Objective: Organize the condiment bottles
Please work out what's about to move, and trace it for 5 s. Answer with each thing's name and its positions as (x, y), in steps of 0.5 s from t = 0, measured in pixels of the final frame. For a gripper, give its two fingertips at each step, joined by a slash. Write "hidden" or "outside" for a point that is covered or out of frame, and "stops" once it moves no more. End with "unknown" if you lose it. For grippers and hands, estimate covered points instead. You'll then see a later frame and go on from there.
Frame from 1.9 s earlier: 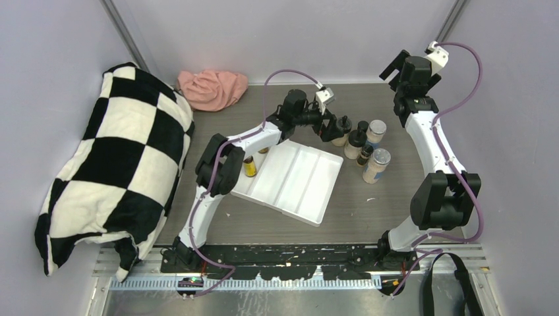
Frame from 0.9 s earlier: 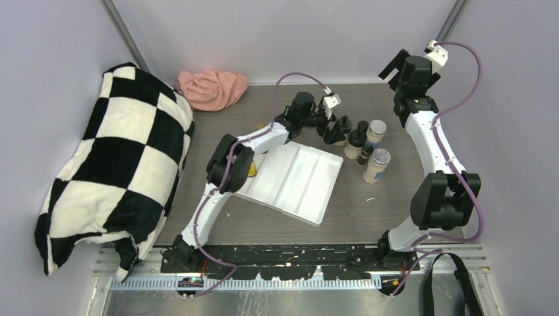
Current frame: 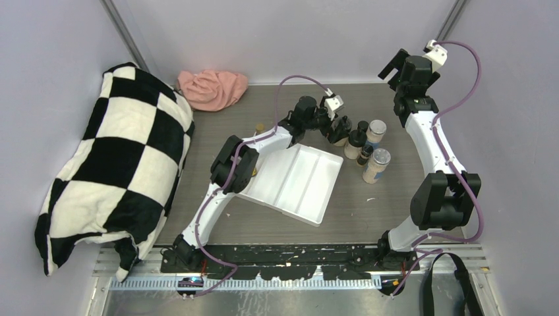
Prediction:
beige spice jar with black knob lid: (341, 131) (341, 131) (341, 131) (341, 131) (341, 131) (341, 131) (339, 130) (334, 127) (329, 119) (318, 115) (302, 116)
robot's left gripper: (339, 118)/(349, 135) (339, 118)/(350, 135) (341, 117)/(351, 131) (343, 117)/(351, 129) (344, 119)/(351, 129) (343, 118)/(351, 129) (340, 117)/(349, 127) (334, 115)/(344, 125) (330, 105)/(341, 114) (317, 101)/(330, 110) (301, 101)/(315, 109)

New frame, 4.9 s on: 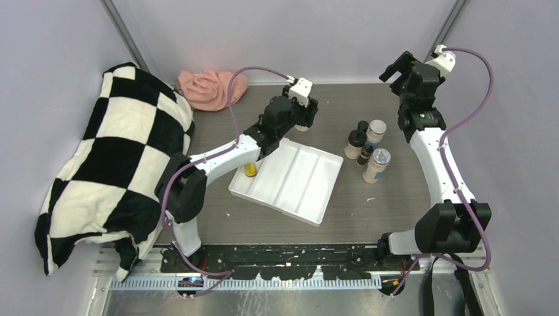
beige spice jar with black knob lid: (304, 114) (291, 131) (287, 136) (284, 141) (283, 145) stops
robot's left gripper: (302, 100)/(317, 108) (286, 118)/(301, 125) (278, 126)/(293, 131) (276, 126)/(292, 130) (277, 131)/(293, 134) (278, 133)/(293, 136) stops
robot's right gripper: (389, 68)/(411, 83) (386, 72)/(407, 87) (381, 73)/(402, 87) (376, 75)/(398, 89) (374, 76)/(396, 89) (373, 77)/(395, 90) (371, 78)/(393, 91) stops

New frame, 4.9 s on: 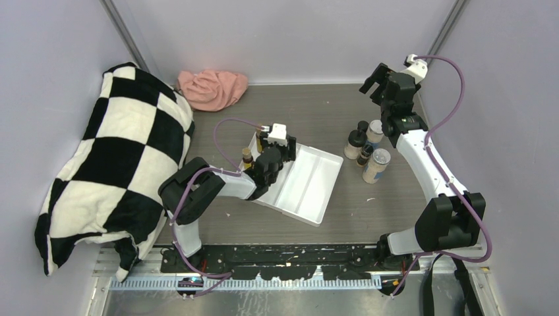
robot's left gripper: (277, 137)/(294, 140) (274, 136)/(297, 140) (276, 128)/(301, 133) (309, 112)/(331, 128) (334, 127)/(346, 146) (340, 127)/(348, 143) (344, 134)/(349, 150) (344, 134)/(353, 152) (348, 127)/(357, 144) (353, 129)/(360, 145) (356, 132)/(363, 148)
robot's right gripper: (367, 80)/(389, 92) (367, 80)/(389, 92) (367, 80)/(389, 92) (371, 75)/(394, 87) (382, 69)/(404, 83) stops

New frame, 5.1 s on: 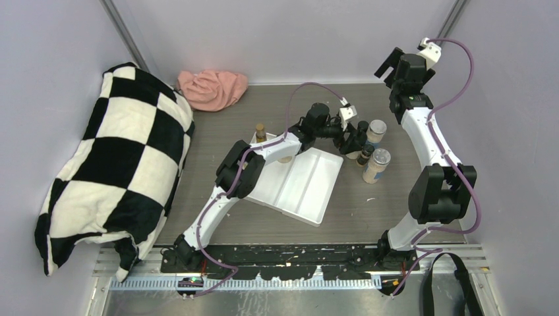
white spice jar with flat black lid: (355, 145) (355, 146) (355, 146) (354, 145) (350, 142) (346, 133) (341, 123) (333, 124) (308, 138) (288, 148) (277, 158)
robot's left gripper: (357, 133)/(363, 149) (357, 135)/(363, 148) (358, 135)/(363, 147) (355, 134)/(361, 146) (348, 131)/(356, 143) (344, 123)/(353, 135) (340, 111)/(351, 123) (330, 111)/(343, 123) (301, 124)/(317, 134) (280, 135)/(297, 143) (269, 143)/(286, 149)

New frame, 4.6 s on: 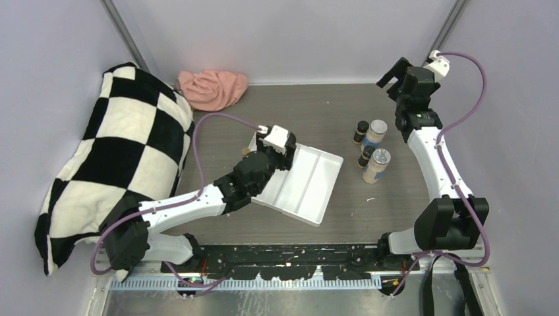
white spice jar with flat black lid: (284, 150) (276, 160) (271, 165) (271, 167) (271, 168) stops
robot's left gripper: (278, 137)/(295, 145) (267, 145)/(284, 151) (260, 156)/(277, 161) (259, 159)/(276, 165) (263, 159)/(279, 165) stops
robot's right gripper: (386, 76)/(408, 91) (386, 76)/(407, 91) (379, 75)/(401, 90) (377, 75)/(399, 89) (375, 75)/(397, 89) (375, 75)/(397, 88) (374, 76)/(396, 89) (372, 77)/(394, 90) stops

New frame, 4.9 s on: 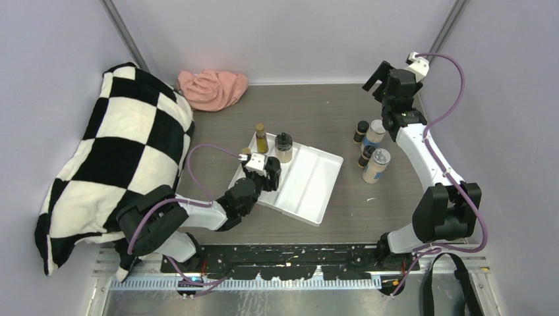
robot's left gripper: (264, 163)/(279, 167) (265, 165)/(280, 169) (263, 165)/(282, 170) (260, 162)/(284, 169) (259, 145)/(286, 153) (310, 117)/(330, 134) (337, 127)/(346, 143) (345, 127)/(351, 145) (350, 127)/(358, 144) (353, 115)/(364, 131) (355, 114)/(365, 129)
robot's right gripper: (371, 79)/(393, 92) (370, 80)/(392, 92) (369, 80)/(391, 92) (369, 80)/(391, 92) (369, 80)/(391, 92) (374, 64)/(397, 78) (381, 65)/(403, 79) (380, 67)/(401, 80) (382, 62)/(404, 75) stops

